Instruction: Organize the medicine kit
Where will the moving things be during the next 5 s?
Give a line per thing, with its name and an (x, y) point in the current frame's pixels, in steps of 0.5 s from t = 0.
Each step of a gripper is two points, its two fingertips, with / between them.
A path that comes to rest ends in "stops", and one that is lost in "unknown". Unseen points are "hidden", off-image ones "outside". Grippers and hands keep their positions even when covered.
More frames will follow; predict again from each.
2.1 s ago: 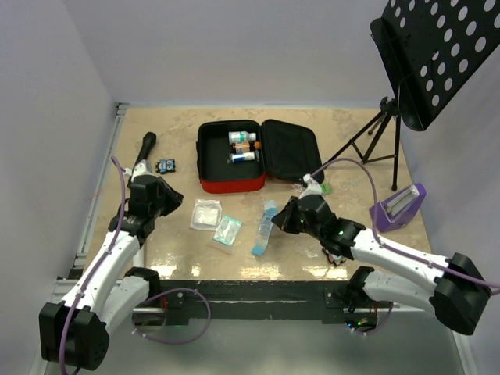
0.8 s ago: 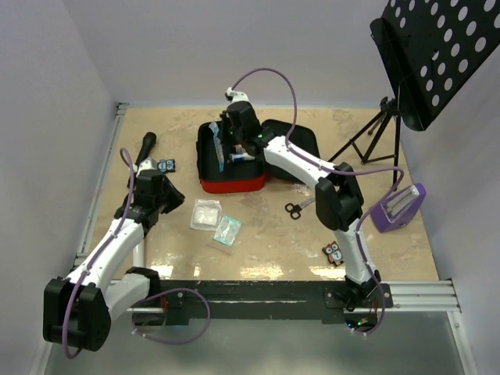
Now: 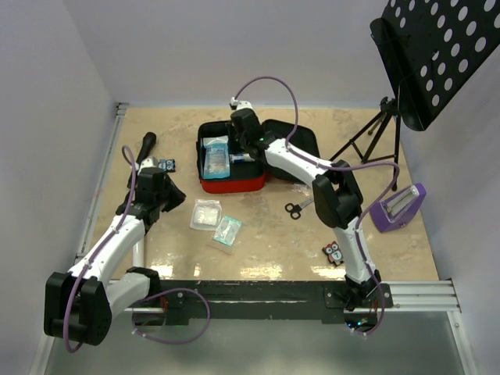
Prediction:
white gauze packet: (206, 215) (206, 215) (206, 215) (206, 215) hidden hidden hidden hidden hidden (245, 167) hidden
small clear bag of teal plasters: (226, 234) (226, 234) (226, 234) (226, 234) (236, 237) (244, 240) stops
robot's left gripper: (179, 198)/(184, 195) (175, 190)/(187, 183) (167, 208)/(181, 198) (159, 213)/(172, 201) (158, 214)/(171, 201) (158, 214)/(171, 201) (162, 211)/(175, 199) (163, 208)/(176, 196) stops
robot's right gripper: (228, 144)/(230, 144) (224, 174)/(236, 170) (202, 229)/(224, 215) (194, 219)/(217, 208) (205, 218)/(220, 212) (212, 195)/(227, 189) (235, 156)/(250, 152) (231, 163)/(246, 156) (232, 163)/(247, 155) (230, 170)/(250, 158) (232, 158)/(235, 157)

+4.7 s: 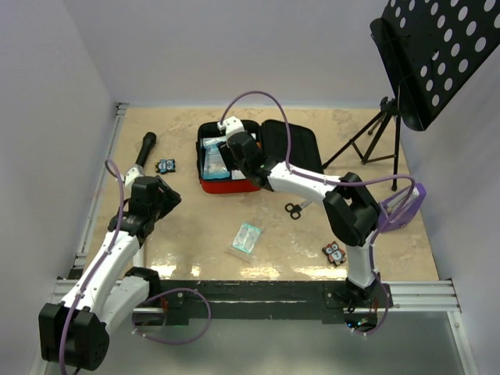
red and black medicine case: (258, 155) (258, 155) (258, 157) (258, 157) (258, 157) (258, 157) (258, 157) (258, 157) (255, 156) (239, 164) (233, 178)
long blue plastic pouch: (216, 158) (216, 159) (216, 161) (216, 161) (216, 161) (216, 161) (216, 161) (216, 161) (213, 162) (199, 175) (193, 189)
white gauze packet: (245, 167) hidden (245, 169) (245, 169) (245, 169) (245, 169) (245, 169) (245, 169) (242, 167) (227, 176) (221, 189)
white bottle with green label: (242, 137) (242, 137) (241, 140) (241, 140) (241, 140) (241, 140) (241, 140) (241, 140) (237, 140) (215, 146) (208, 159)
brown bottle with orange cap: (247, 147) (247, 147) hidden (246, 150) (246, 150) (246, 150) (246, 150) (246, 150) (242, 149) (222, 157) (215, 169)
robot's left gripper: (165, 206)/(178, 195) (165, 206)/(178, 195) (165, 206)/(178, 196) (164, 205)/(177, 195) (164, 209)/(177, 199) (168, 198)/(187, 184) (183, 176)/(202, 166) (195, 174)/(211, 167) (198, 178)/(200, 177) (185, 190)/(185, 190) (179, 207)/(179, 207)
robot's right gripper: (228, 157)/(241, 151) (238, 167)/(239, 167) (233, 162)/(253, 155) (221, 230)/(243, 216) (232, 245)/(254, 234) (230, 231)/(254, 222) (240, 218)/(266, 212) (249, 215)/(275, 211) (255, 214)/(281, 210) (257, 216)/(283, 212) (254, 220)/(279, 216)

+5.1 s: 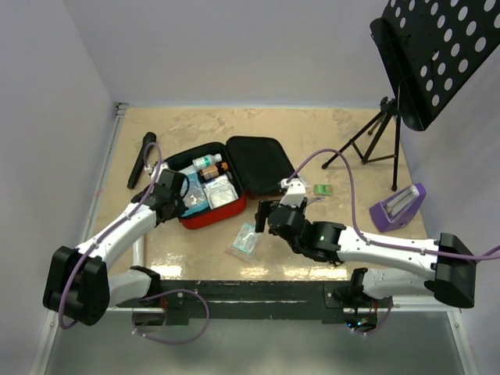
red and black medicine case: (232, 180) (231, 182) (234, 185) (242, 190) (246, 193) (247, 194) stops
long blue plastic pouch: (192, 191) (191, 194) (194, 197) (201, 200) stops
white gauze packet: (220, 191) (219, 194) (223, 199) (231, 205) (234, 210) stops
white bottle with green label: (206, 161) (205, 163) (209, 167) (220, 171) (224, 175) stops
brown bottle with orange cap: (213, 171) (212, 174) (217, 177) (226, 183) (229, 187) stops
robot's left gripper: (178, 210)/(179, 210) (177, 216)/(178, 216) (180, 217)/(181, 217) (187, 219)/(188, 219) (189, 221)/(190, 221) (186, 214)/(198, 210) (177, 192)/(193, 186) (177, 201)/(192, 195) (174, 204)/(189, 198) (175, 209)/(189, 202) (176, 210)/(191, 204)
robot's right gripper: (257, 214)/(282, 212) (291, 191)/(314, 199) (286, 177)/(308, 182) (245, 193)/(265, 187) (231, 201)/(243, 194) (224, 189)/(245, 180) (231, 204)/(250, 195) (235, 248)/(254, 238) (238, 248)/(258, 244) (251, 241)/(254, 241) (265, 241)/(265, 241)

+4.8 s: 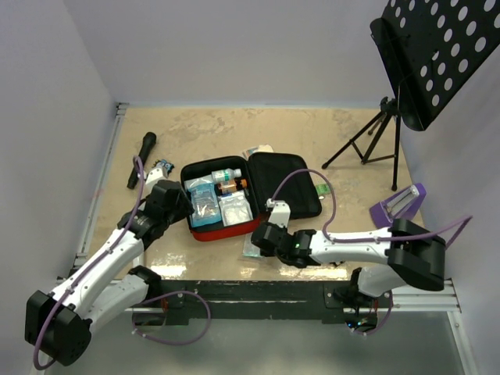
small clear bag of teal plasters: (253, 248) (249, 240) (235, 244) (220, 264) (205, 261) (191, 251) (176, 241) stops
robot's left gripper: (176, 210)/(190, 204) (175, 201)/(189, 194) (170, 196)/(185, 188) (165, 202)/(181, 194) (177, 207)/(192, 202) (134, 174)/(150, 161) (131, 182)/(147, 169) (154, 189)/(167, 179) (177, 200)/(193, 192) (173, 198)/(189, 189) (173, 199)/(189, 191)
robot's right gripper: (262, 243)/(262, 243) (260, 237)/(260, 237) (244, 235)/(244, 235) (219, 259)/(219, 259) (217, 257)/(217, 257) (186, 246)/(186, 246) (168, 231)/(181, 220) (191, 201)/(211, 191) (282, 197)/(302, 201) (313, 179)/(334, 189) (310, 174)/(330, 185)

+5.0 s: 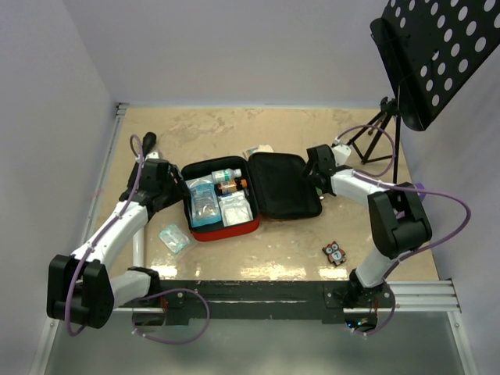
small green box: (323, 189) (323, 189) (323, 190) (323, 190) (323, 191) hidden hidden hidden hidden hidden (237, 219)
robot's right gripper: (310, 175)/(330, 186) (312, 174)/(330, 186) (316, 182)/(337, 191) (316, 183)/(336, 189) (318, 184)/(333, 189) (307, 170)/(323, 174) (246, 190)/(262, 189) (231, 208)/(247, 205) (229, 211)/(245, 208) (226, 210)/(248, 205) (262, 208)/(284, 209)

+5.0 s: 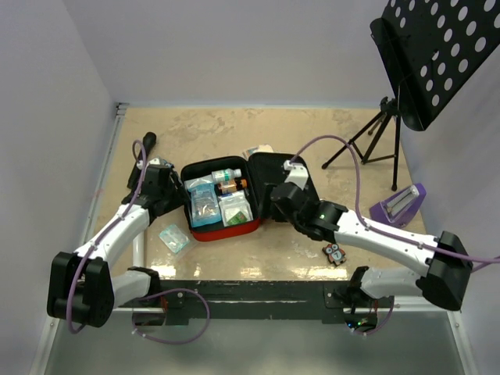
red and black medicine case: (250, 193) (250, 193) (249, 192) (247, 189) (245, 184) stops
white gauze packet: (235, 209) (235, 209) (235, 207) (235, 204) (235, 199) stops
small green box: (237, 219) (237, 219) (238, 217) (239, 214) (241, 208) stops
black-handled scissors: hidden hidden hidden hidden (307, 210) (307, 210) (307, 210) (305, 209) (300, 208) (297, 213) (296, 213)
white bottle with green label: (226, 175) (226, 175) (224, 175) (221, 173) (217, 170) stops
brown bottle with orange cap: (232, 186) (232, 186) (231, 185) (229, 183) (226, 179) stops
robot's right gripper: (260, 206)/(282, 206) (266, 219)/(286, 225) (260, 215)/(278, 224) (263, 195)/(283, 203) (271, 176)/(292, 183) (288, 197)/(309, 203) (298, 201)/(317, 208) (305, 202)/(312, 204) (303, 201)/(303, 201) (289, 214)/(297, 216) (291, 217)/(294, 218)

